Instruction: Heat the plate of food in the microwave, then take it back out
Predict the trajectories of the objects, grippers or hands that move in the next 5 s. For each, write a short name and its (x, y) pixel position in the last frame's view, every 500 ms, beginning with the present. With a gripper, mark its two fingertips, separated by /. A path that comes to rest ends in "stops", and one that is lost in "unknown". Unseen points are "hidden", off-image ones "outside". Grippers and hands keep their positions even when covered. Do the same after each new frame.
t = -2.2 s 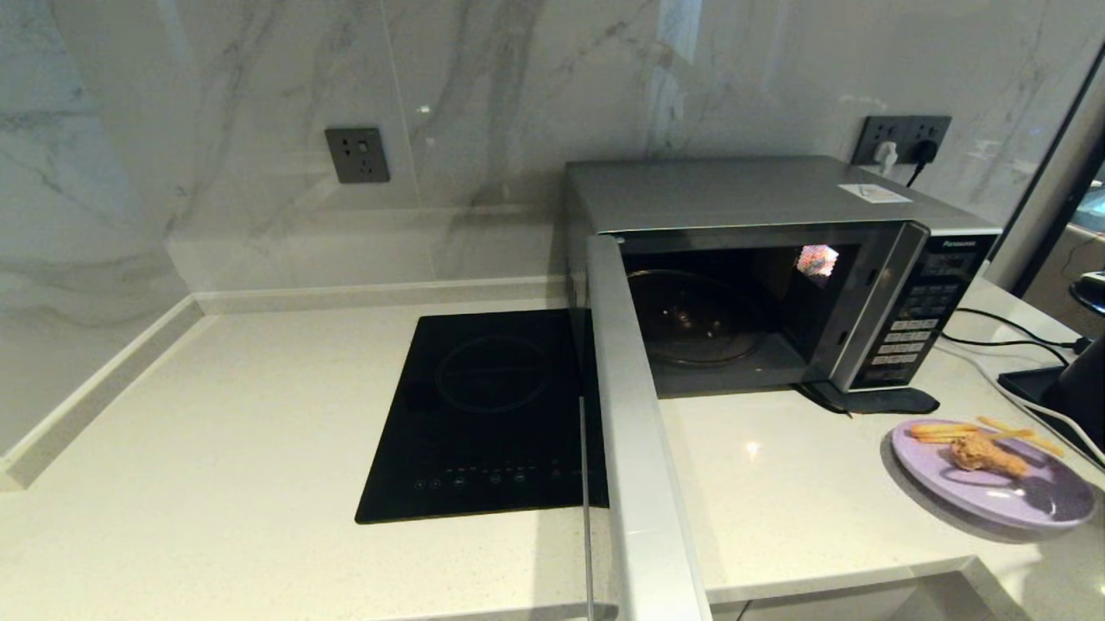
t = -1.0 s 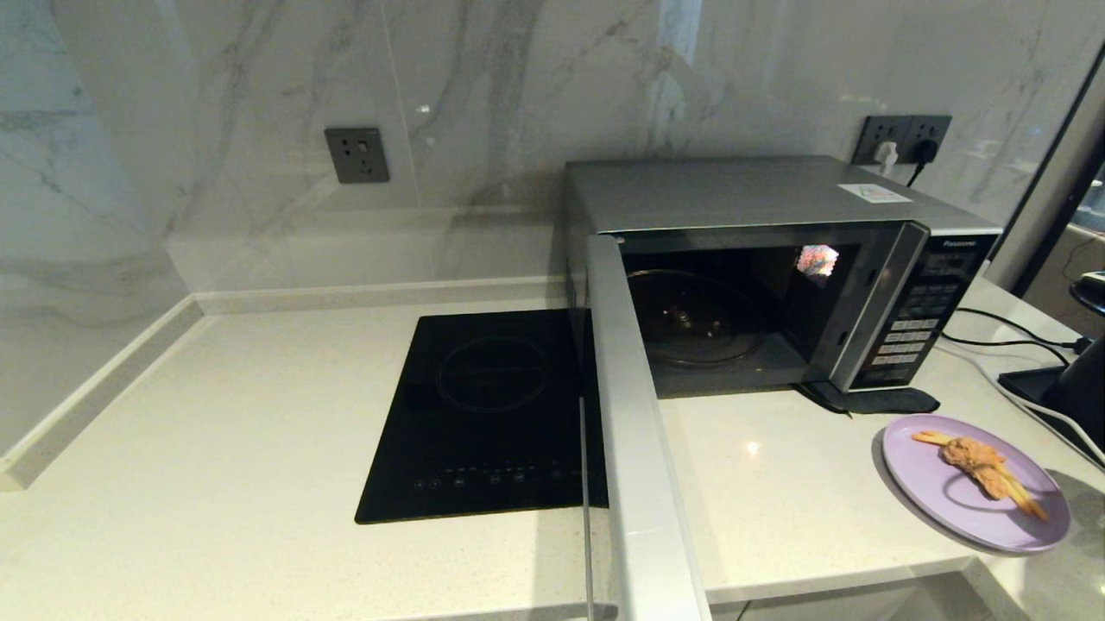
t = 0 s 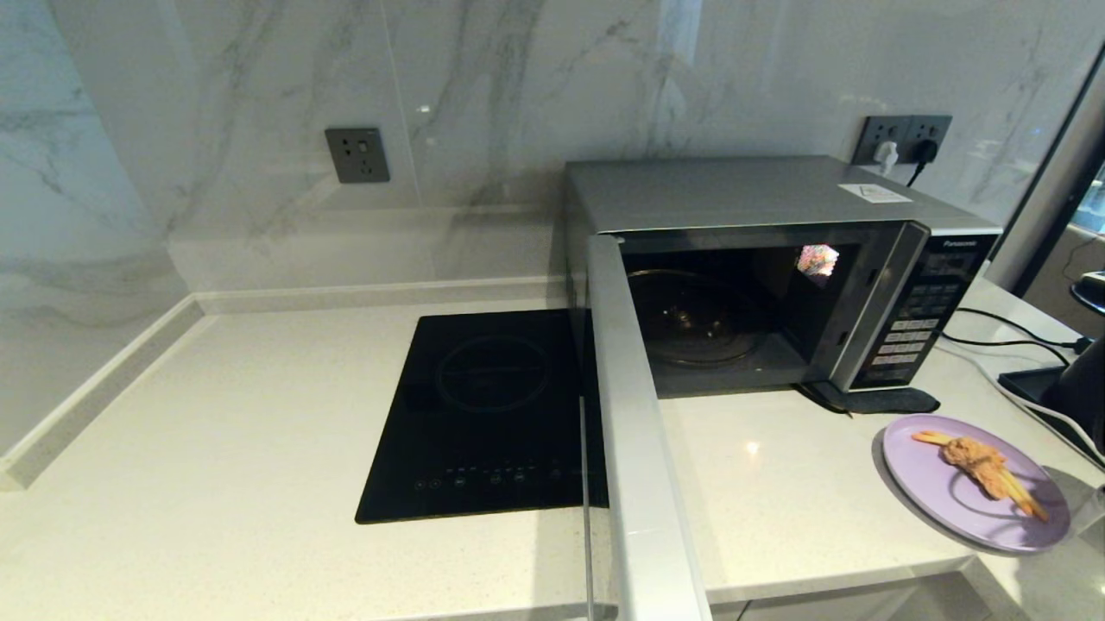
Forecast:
purple plate with fried chicken and fries: (975, 481) (975, 481) (975, 481) (975, 481) (970, 474) (972, 471) (978, 470) (985, 460) (993, 447) (1000, 431) (991, 412)
robot's right gripper: (1083, 536)/outside (1038, 524)/outside (1017, 521)/outside (1020, 520)/outside (1013, 508)/(1101, 572) (1026, 518)/(1078, 557) (1049, 530)/(1057, 535) (1053, 518)/(1058, 522) (1080, 491)/(1082, 493) (1095, 480)/(1097, 482) (1095, 458)/(1097, 460)

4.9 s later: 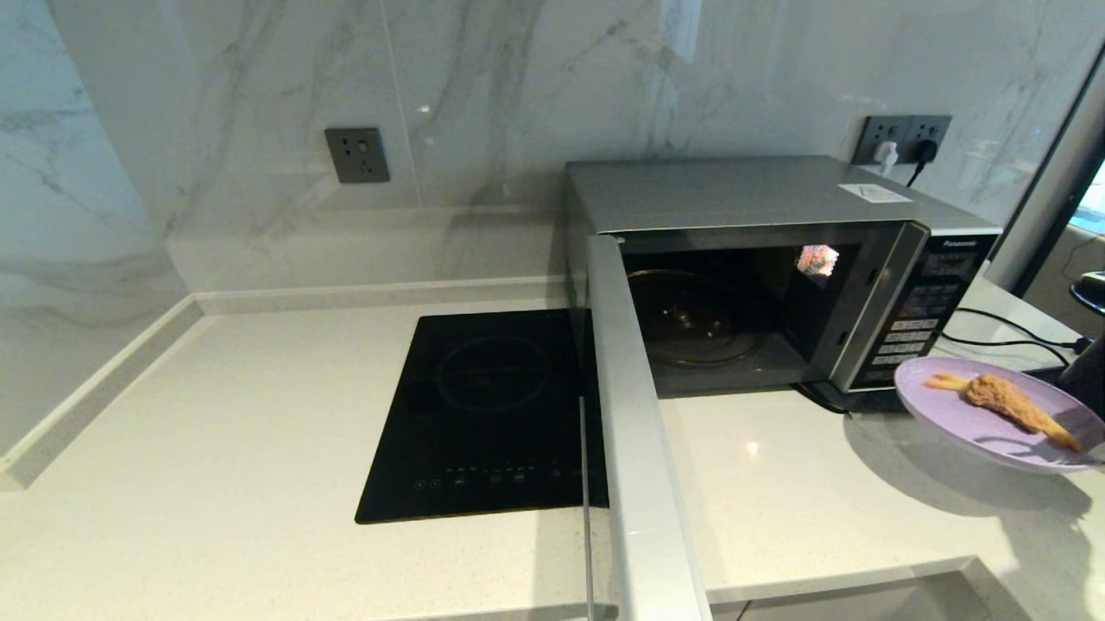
purple plate with fried chicken and fries: (1005, 416) (954, 401) (871, 381) (796, 365) (753, 326) (725, 321) (707, 311) (697, 314) (701, 325) stops
robot's right gripper: (1098, 463)/(1100, 465) (1064, 450)/(1066, 452) (968, 421)/(970, 422) (881, 393)/(882, 395) (819, 351)/(821, 352) (784, 350)/(785, 351) (765, 337)/(766, 338) (756, 341)/(757, 342) (764, 363)/(765, 364) (765, 360)/(767, 361) (764, 353)/(773, 363)

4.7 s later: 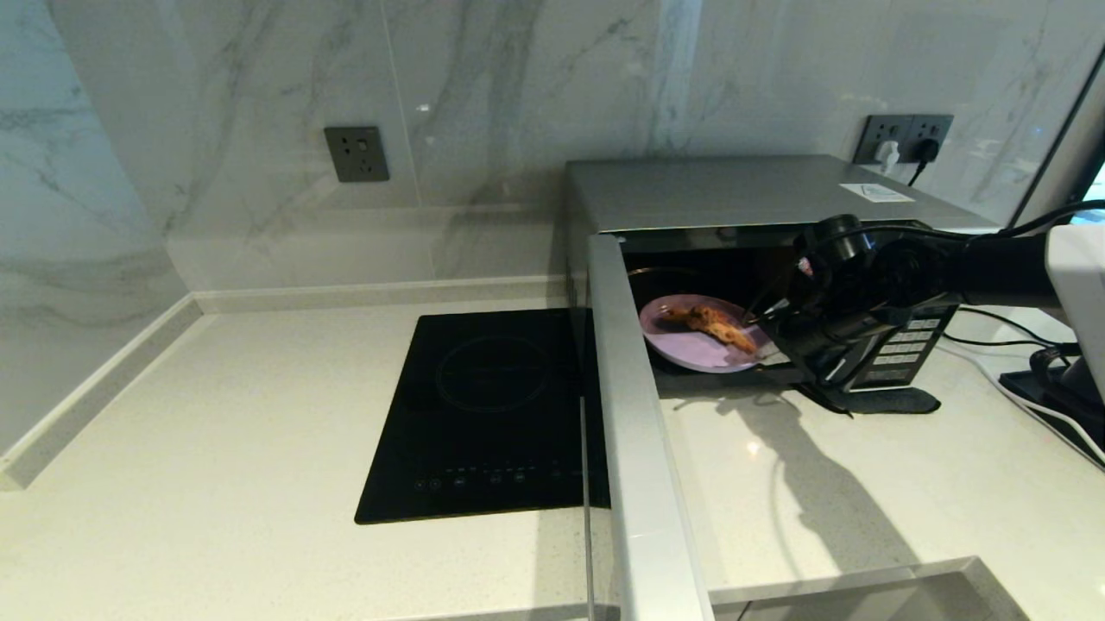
silver and black glass microwave door: (628, 445) (628, 445) (628, 445) (628, 445) (628, 445) (628, 445) (628, 445) (628, 445) (628, 445) (628, 445) (701, 451)
robot's right gripper: (765, 358)/(767, 359) (756, 344)/(780, 369) (758, 332)/(796, 372) (838, 337)/(910, 384) (938, 364)/(1054, 417) (937, 356)/(1057, 408) (894, 319)/(940, 328) (829, 270)/(831, 270) (598, 243)/(601, 242) (589, 371)/(592, 370) (618, 383)/(621, 382)

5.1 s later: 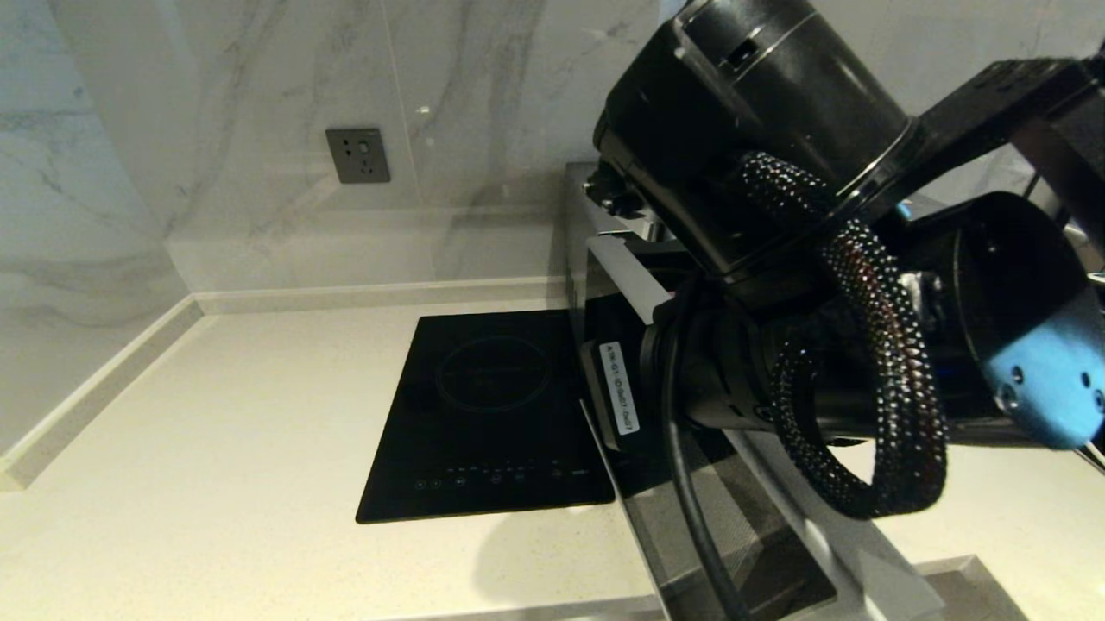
silver and black glass microwave door: (711, 452) (768, 439) (782, 408) (789, 377) (778, 348) (765, 330) (760, 325) stops
robot's right gripper: (624, 380)/(627, 379) (696, 369)/(699, 369) (790, 355)/(793, 355) (873, 325)/(876, 326) (873, 299)/(876, 300) (853, 278)/(855, 279) (829, 273)/(831, 274) (819, 263)/(821, 263) (838, 261)/(840, 262) (920, 251)/(923, 251) (1004, 250)/(1006, 251)

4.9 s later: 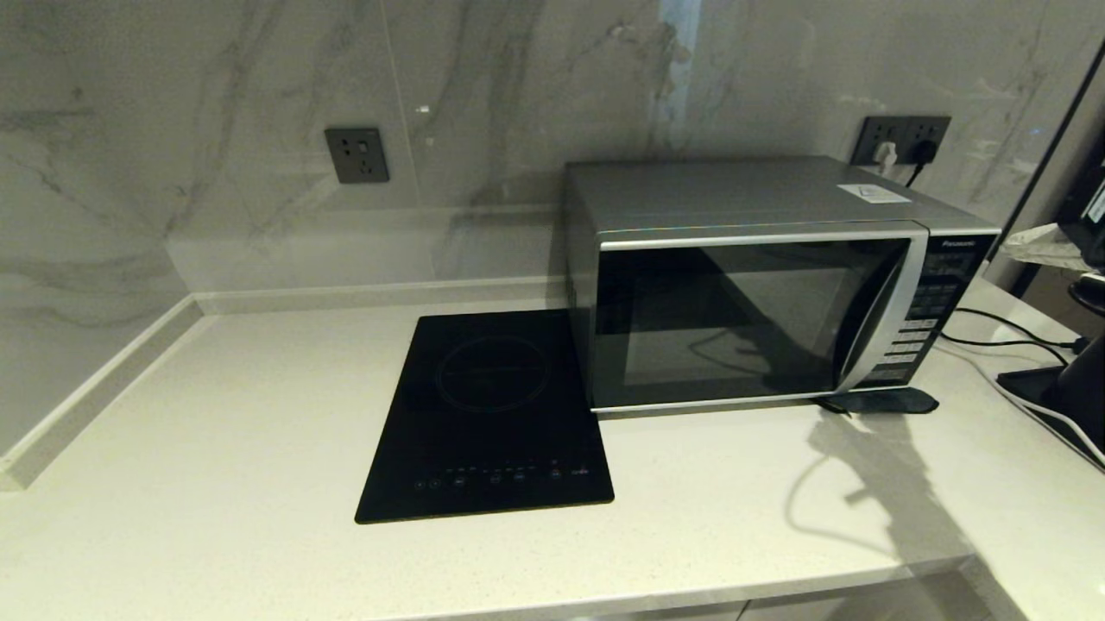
robot's right gripper: (1001, 249)/(1003, 251) (988, 286)/(990, 288) (966, 336)/(967, 337) (964, 376)/(966, 378) (959, 390)/(961, 392) (947, 397)/(949, 399) (943, 395)/(944, 396) (934, 382)/(935, 384) (924, 388)/(925, 389) (917, 384)/(918, 386) (907, 379)/(908, 380)

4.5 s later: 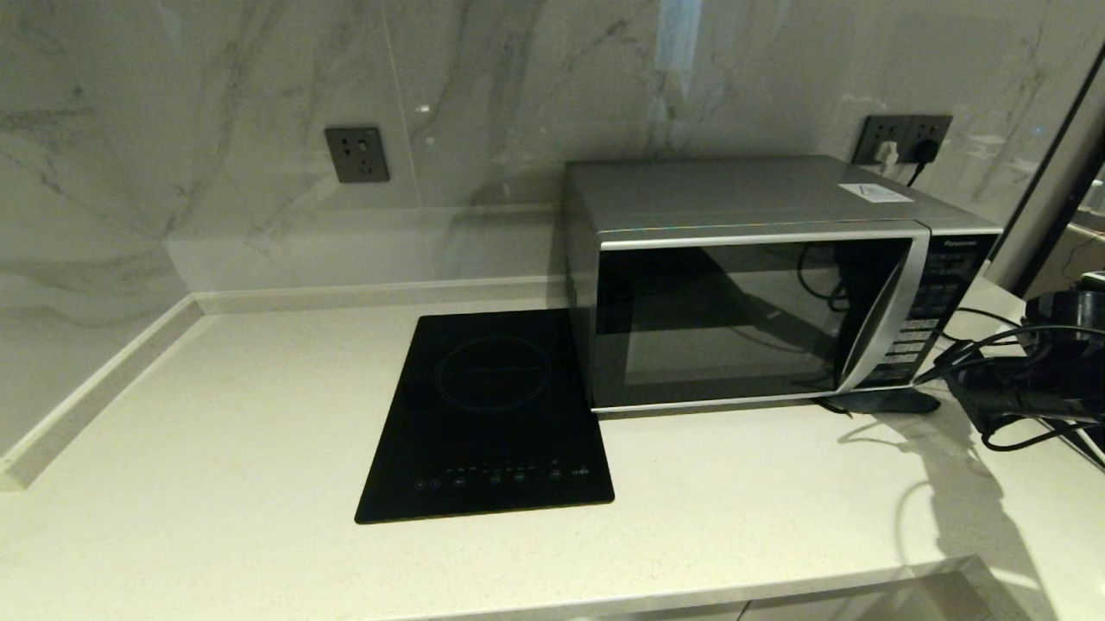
robot's right gripper: (917, 384)/(918, 385) (906, 379)/(907, 380) (901, 378)/(902, 379) (901, 377)/(902, 378) (899, 375)/(900, 377) (910, 382)/(911, 383) (965, 381)/(966, 383) (1067, 376)/(1069, 377) outside outside outside

